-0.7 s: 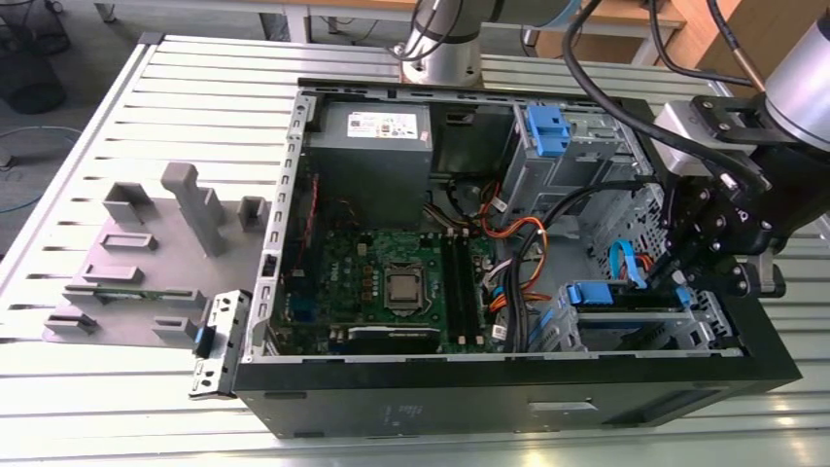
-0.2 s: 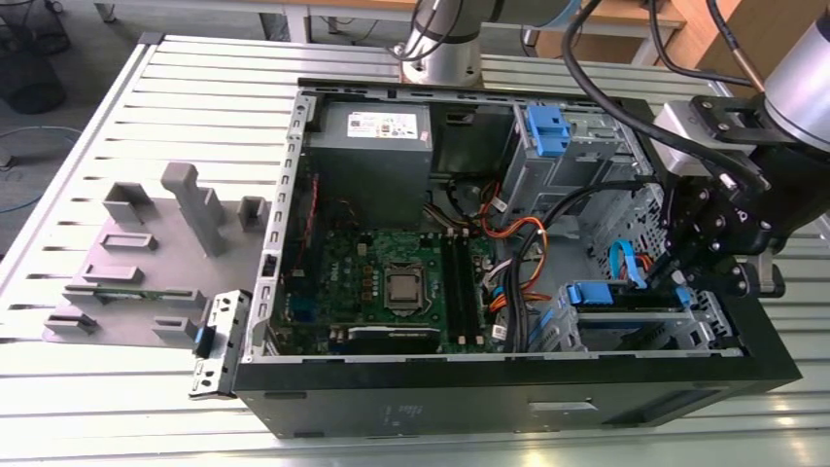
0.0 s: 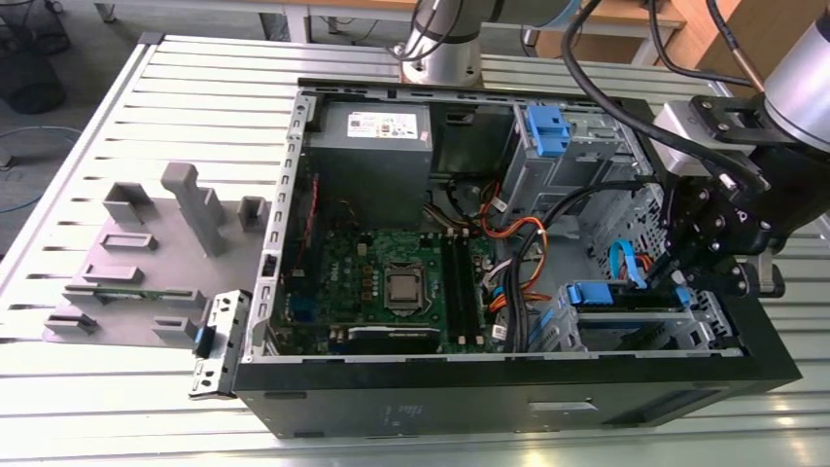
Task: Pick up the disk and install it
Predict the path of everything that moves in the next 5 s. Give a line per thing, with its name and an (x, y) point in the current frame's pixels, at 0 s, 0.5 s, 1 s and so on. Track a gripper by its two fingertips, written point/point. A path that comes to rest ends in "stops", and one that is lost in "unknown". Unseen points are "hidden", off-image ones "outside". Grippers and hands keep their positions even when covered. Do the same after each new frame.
gripper: (658, 278)/(661, 284) (658, 278)/(660, 285) (657, 279)/(659, 285) (657, 279)/(659, 286) (655, 281)/(658, 287) (654, 281)/(657, 288) (654, 282)/(657, 288) (653, 280)/(657, 290) (653, 278)/(659, 291) (660, 271)/(666, 284) (668, 264)/(674, 277)

